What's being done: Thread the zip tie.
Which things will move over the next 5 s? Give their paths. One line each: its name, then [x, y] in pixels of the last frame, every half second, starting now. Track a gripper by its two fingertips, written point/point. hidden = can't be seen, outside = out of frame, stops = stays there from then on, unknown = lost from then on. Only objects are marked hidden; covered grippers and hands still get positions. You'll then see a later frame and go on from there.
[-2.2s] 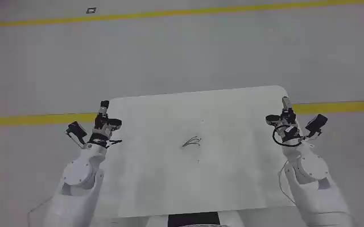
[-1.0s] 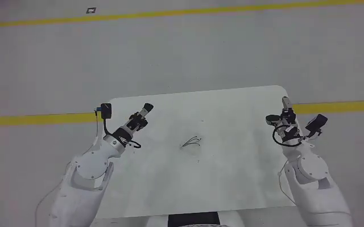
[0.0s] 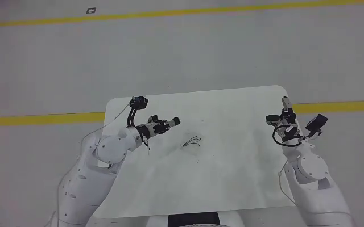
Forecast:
robot's left gripper: [156, 121]/[179, 120] [150, 132]/[176, 138] [161, 132]/[185, 146] [166, 131]/[190, 148] [176, 131]/[195, 153] [181, 131]/[196, 157] [183, 132]/[195, 159] [187, 136]/[198, 163] [186, 135]/[198, 162] [184, 132]/[196, 160] [183, 129]/[195, 156]

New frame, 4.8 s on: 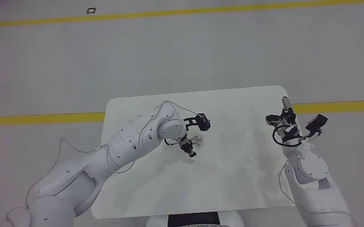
robot's left gripper: [182, 130]/[194, 157] [185, 128]/[196, 155] [190, 139]/[193, 146] [190, 141]/[192, 146] [190, 141]/[193, 147] [190, 141]/[193, 147] [190, 140]/[193, 146] [191, 143]/[191, 144] [191, 140]/[192, 141] [192, 140]/[192, 141] [189, 138]/[194, 148]

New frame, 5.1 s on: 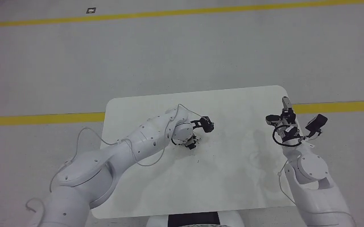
black zip tie: [191, 142] [190, 142] [190, 142] [190, 142] [190, 142] [189, 142] [188, 139] [186, 136] [183, 130] [180, 122] [176, 114]
robot's left gripper: [189, 138]/[193, 148] [191, 143]/[192, 145] [189, 139]/[192, 145] [190, 143]/[190, 144] [188, 140]/[192, 147] [190, 143]/[190, 143] [190, 140]/[191, 140] [190, 136]/[190, 136] [187, 138]/[187, 139] [183, 126]/[183, 126] [179, 120]/[179, 120]

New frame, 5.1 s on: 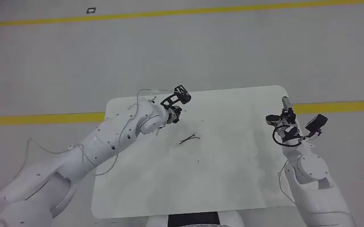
black zip tie: [176, 112] [161, 98] [151, 93] [148, 98] [149, 105] [149, 105] [149, 105] [149, 105] [149, 105] [150, 107] [151, 110]
robot's left gripper: [178, 112]/[178, 113] [166, 91]/[166, 91] [152, 92]/[152, 92] [151, 93]/[151, 93] [154, 102]/[154, 102] [154, 102]/[154, 102] [154, 102]/[154, 102] [154, 102]/[154, 102] [155, 103]/[155, 103] [155, 105]/[155, 106] [156, 108]/[156, 108]
robot's right gripper: [286, 96]/[270, 116] [286, 96]/[270, 116] [286, 96]/[270, 116] [286, 96]/[270, 116] [286, 96]/[270, 116] [269, 84]/[254, 106] [248, 80]/[238, 102] [211, 89]/[210, 114] [196, 98]/[198, 122] [174, 94]/[180, 119] [169, 93]/[174, 120]

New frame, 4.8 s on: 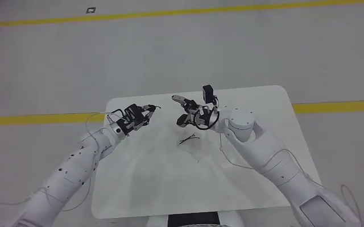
black zip tie: [151, 108] [151, 111] [151, 111] [151, 111] [151, 111] [151, 111] [152, 111] [152, 111] [163, 113] [178, 116] [192, 119]
robot's left gripper: [155, 106]/[155, 106] [157, 109]/[157, 109] [157, 109]/[157, 109] [157, 109]/[157, 109] [157, 109]/[157, 109] [157, 109]/[157, 109] [157, 109]/[157, 109] [157, 109]/[157, 109] [147, 98]/[162, 122] [144, 96]/[162, 125] [144, 96]/[162, 125]
robot's right gripper: [173, 95]/[179, 121] [166, 92]/[173, 119] [162, 96]/[166, 125] [163, 97]/[166, 125] [159, 108]/[160, 115] [160, 107]/[161, 112] [160, 108]/[161, 110] [161, 109]/[161, 109] [173, 106]/[173, 107] [180, 105]/[180, 106] [198, 119]/[198, 119]

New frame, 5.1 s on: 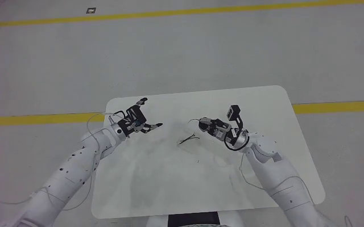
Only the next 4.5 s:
black zip tie: [195, 120] [195, 120] [191, 125] [190, 125] [189, 125] [186, 126] [180, 128] [179, 128] [178, 126] [178, 123]
robot's left gripper: [144, 96]/[162, 125] [144, 96]/[162, 125] [144, 96]/[162, 125] [144, 96]/[162, 125] [144, 96]/[162, 125] [144, 96]/[162, 125] [144, 96]/[162, 125] [144, 96]/[162, 125] [142, 103]/[159, 133] [147, 106]/[162, 137]
robot's right gripper: [199, 119]/[199, 120] [199, 119]/[199, 120] [195, 124]/[195, 124] [194, 125]/[194, 125] [194, 125]/[194, 125] [192, 127]/[191, 128] [186, 127]/[186, 128] [186, 127]/[186, 128] [183, 125]/[183, 126] [183, 124]/[183, 124]

